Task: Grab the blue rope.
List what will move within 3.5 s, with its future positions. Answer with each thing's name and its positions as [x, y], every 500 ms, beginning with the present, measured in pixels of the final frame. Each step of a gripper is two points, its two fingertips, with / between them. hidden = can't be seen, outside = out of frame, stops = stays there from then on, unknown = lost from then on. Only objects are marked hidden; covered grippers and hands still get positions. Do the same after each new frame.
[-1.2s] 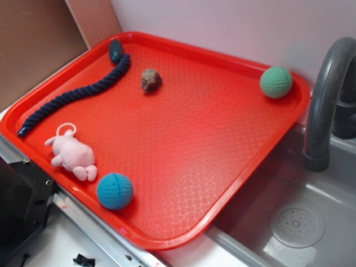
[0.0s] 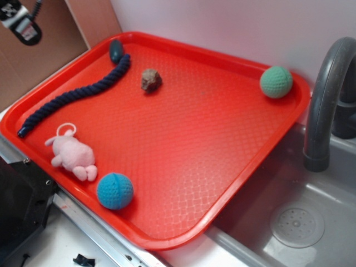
dark blue rope: [77, 95] [77, 95] [77, 95] [77, 95] [79, 97] [70, 89] [52, 76] [38, 66]
robot's right gripper: [27, 17]/[41, 33] [54, 40]/[68, 57] [81, 67]/[93, 86] [98, 84]/[107, 104] [106, 89]/[112, 103] [108, 92]/[111, 101] [83, 77]/[91, 82] [59, 31]/[70, 34]

